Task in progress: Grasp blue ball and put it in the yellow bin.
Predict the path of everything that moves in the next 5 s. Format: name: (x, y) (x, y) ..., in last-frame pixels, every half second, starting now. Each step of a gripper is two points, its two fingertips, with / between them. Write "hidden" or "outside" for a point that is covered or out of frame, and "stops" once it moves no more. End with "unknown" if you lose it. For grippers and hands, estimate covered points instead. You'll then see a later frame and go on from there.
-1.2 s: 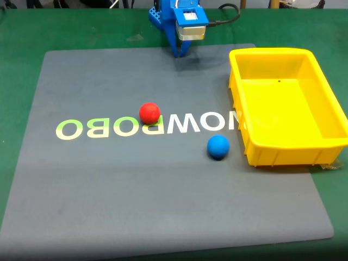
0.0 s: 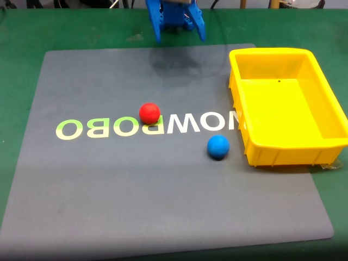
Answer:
blue ball: (218, 147) (218, 147) (218, 147) (218, 147) (218, 147) (214, 138) (210, 129) (228, 119) (252, 109) (275, 98) (299, 107)
blue robot gripper: (159, 43)/(203, 41) (164, 79)/(211, 74) (172, 112)/(218, 105) (184, 135)/(227, 128) (197, 159)/(237, 152) (199, 153)/(229, 148) (201, 147)/(222, 145) (224, 121)/(248, 115) (253, 89)/(282, 78) (281, 56)/(317, 42) (268, 37)/(303, 23)

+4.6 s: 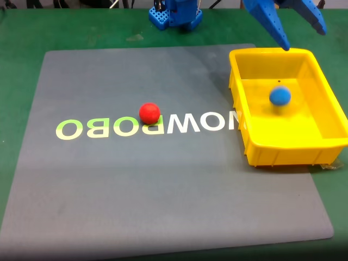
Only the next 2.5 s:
blue ball: (280, 96) (304, 110) stops
blue robot gripper: (287, 50)/(324, 34) (263, 34)/(297, 21) (182, 52)/(188, 52) (178, 54)/(183, 54) (173, 56)/(178, 55) (170, 57)/(175, 57)

